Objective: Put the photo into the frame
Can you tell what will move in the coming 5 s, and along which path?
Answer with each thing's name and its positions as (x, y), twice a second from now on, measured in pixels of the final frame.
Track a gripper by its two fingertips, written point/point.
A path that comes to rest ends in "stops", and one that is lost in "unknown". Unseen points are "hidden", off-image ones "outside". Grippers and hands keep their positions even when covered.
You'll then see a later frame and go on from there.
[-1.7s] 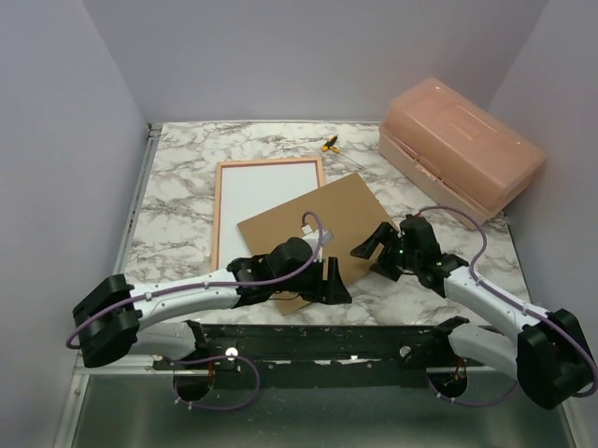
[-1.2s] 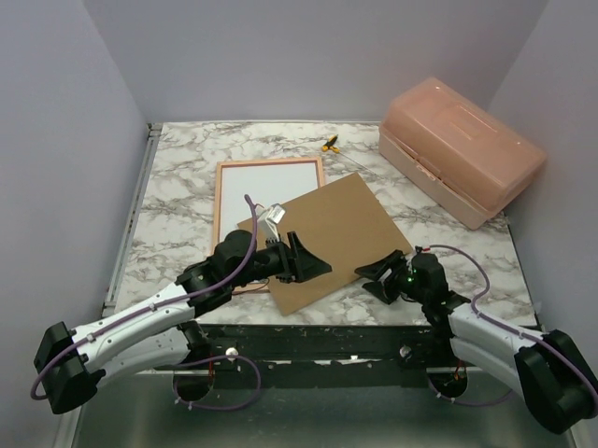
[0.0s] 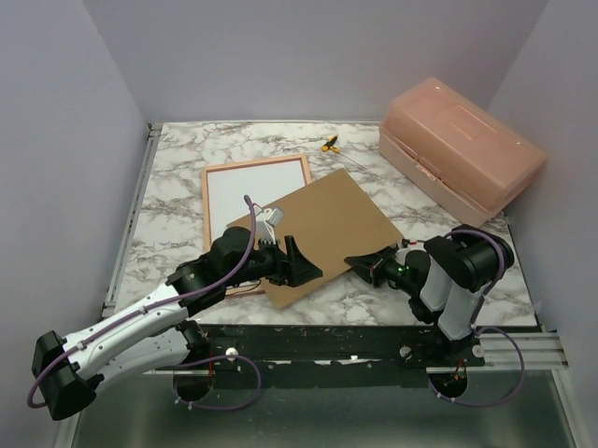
brown backing board: (315, 233) (321, 224) (327, 215) (333, 206) (327, 209) (321, 211) (310, 211) (265, 209) (251, 230) (267, 249) (281, 259)
wooden picture frame: (263, 225) (263, 225) (263, 226) (263, 226) (263, 226) (263, 226) (263, 226) (263, 226) (263, 226) (276, 226) (299, 226)
robot's left gripper: (305, 267)/(321, 271) (293, 266)/(316, 272) (292, 239)/(322, 254) (312, 241)/(338, 262) (326, 246)/(346, 262) (322, 246)/(327, 249) (302, 232)/(306, 234) (230, 209)/(233, 209) (239, 221)/(241, 220) (240, 221)/(241, 221) (248, 236)/(249, 235)
robot's right gripper: (345, 260)/(345, 261) (343, 247)/(343, 248) (350, 230)/(351, 231) (354, 228)/(354, 229) (355, 229)/(356, 230) (355, 226)/(356, 229) (355, 210)/(367, 227) (344, 227)/(365, 239) (318, 250)/(336, 254) (324, 252)/(325, 253) (355, 271)/(357, 271)

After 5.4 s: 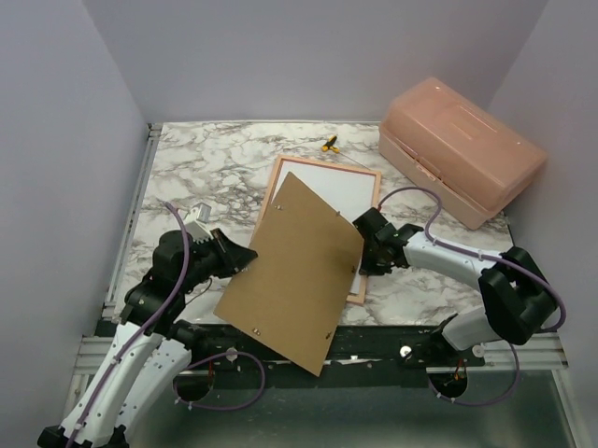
brown backing board: (293, 271) (297, 291) (301, 288) (302, 283) (296, 274) (285, 254) (273, 234) (269, 226) (268, 227) (270, 227) (276, 231)
wooden picture frame: (318, 227) (312, 229) (310, 228) (310, 228) (310, 228) (309, 235) (307, 243) (306, 249) stops
robot's left gripper: (255, 253)/(256, 253) (261, 290)/(268, 287) (266, 288)/(278, 286) (269, 280)/(279, 279) (270, 276)/(270, 276) (253, 256)/(253, 256) (243, 238)/(243, 238) (237, 230)/(238, 230) (238, 233)/(238, 233) (238, 233)/(239, 232) (243, 233)/(243, 233)
robot's right gripper: (363, 272)/(365, 273) (361, 271)/(363, 271) (361, 269)/(363, 270) (361, 269)/(364, 269) (361, 269)/(364, 269) (371, 271)/(374, 272) (370, 274)/(373, 274) (367, 279)/(369, 279) (368, 288)/(372, 288) (353, 276)/(379, 279) (338, 260)/(363, 268)

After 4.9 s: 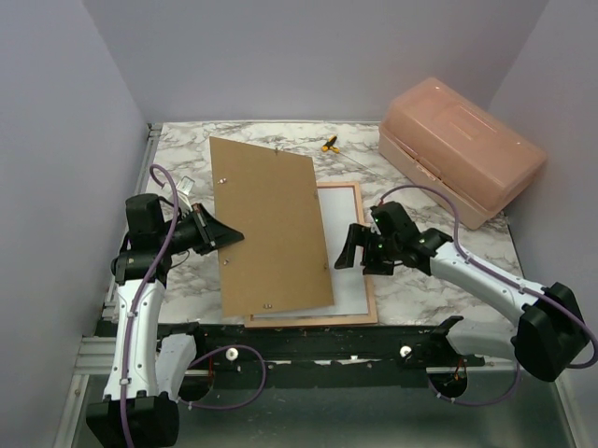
brown backing board: (273, 228) (288, 244) (303, 259) (309, 266) (308, 268) (307, 275) (306, 276) (305, 271) (301, 259) (299, 240) (295, 237)
robot's left gripper: (242, 233)/(242, 233) (248, 239)/(248, 239) (267, 266)/(267, 266) (274, 271)/(274, 271) (274, 272)/(274, 272) (274, 273)/(274, 273) (274, 275)/(274, 275) (274, 271)/(274, 271) (269, 262)/(270, 262) (264, 241)/(265, 241) (261, 236)/(261, 235)
robot's right gripper: (338, 264)/(364, 271) (348, 243)/(368, 255) (336, 175)/(353, 183) (300, 172)/(305, 173) (316, 187)/(318, 187) (332, 195)/(334, 195) (343, 201)/(345, 201) (357, 202)/(360, 203) (377, 232)/(380, 232) (382, 259)/(386, 261) (372, 264)/(380, 268)

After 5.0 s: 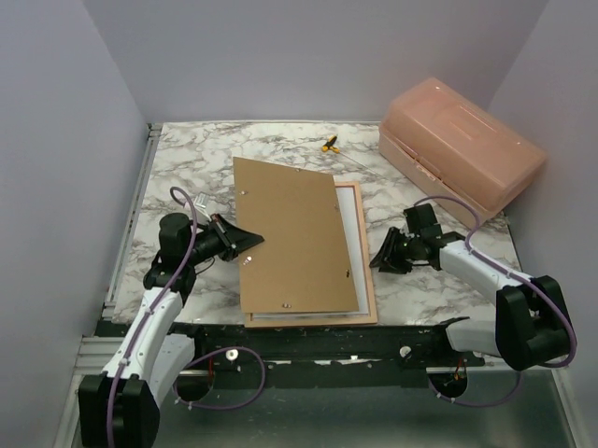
brown backing board: (295, 237) (295, 241) (301, 241) (308, 241) (312, 243) (310, 247) stops
robot's left gripper: (261, 236)/(261, 235) (264, 237)/(264, 237) (271, 237)/(271, 237) (278, 236)/(278, 236) (283, 239)/(283, 238) (274, 250)/(285, 243) (268, 257)/(289, 248) (261, 259)/(290, 256) (258, 253)/(291, 254) stops

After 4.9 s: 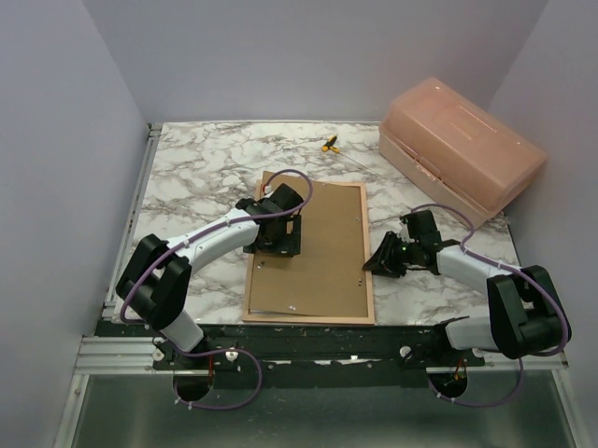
robot's left gripper: (256, 252)/(289, 254) (243, 248)/(277, 251) (232, 257)/(264, 256) (251, 256)/(276, 254) (255, 256)/(279, 254) (254, 251)/(278, 249) (255, 250)/(276, 248) (259, 248)/(278, 246) (262, 248)/(281, 246) (264, 247)/(286, 248) (264, 257)/(294, 263)

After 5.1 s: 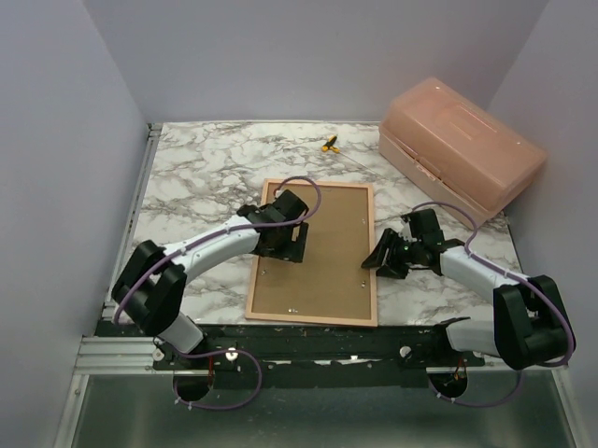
brown backing board: (315, 250) (315, 250) (313, 249) (304, 245) (304, 245) (304, 245) (304, 244) (306, 243) stops
wooden picture frame: (315, 251) (315, 251) (313, 250) (304, 246) (304, 246) (304, 246) (304, 245) (306, 244) stops
robot's left gripper: (264, 253)/(295, 259) (249, 256)/(278, 252) (243, 281)/(271, 274) (239, 281)/(268, 274) (239, 281)/(268, 273) (239, 281)/(268, 273) (240, 280)/(268, 273) (241, 279)/(269, 272) stops
robot's right gripper: (363, 265)/(376, 272) (364, 265)/(380, 274) (357, 274)/(374, 282) (345, 270)/(366, 275) (347, 277)/(364, 279) (352, 277)/(364, 278) (357, 274)/(367, 274) (361, 272)/(369, 272) (362, 268)/(384, 268) (366, 266)/(371, 266) (365, 264)/(368, 264)

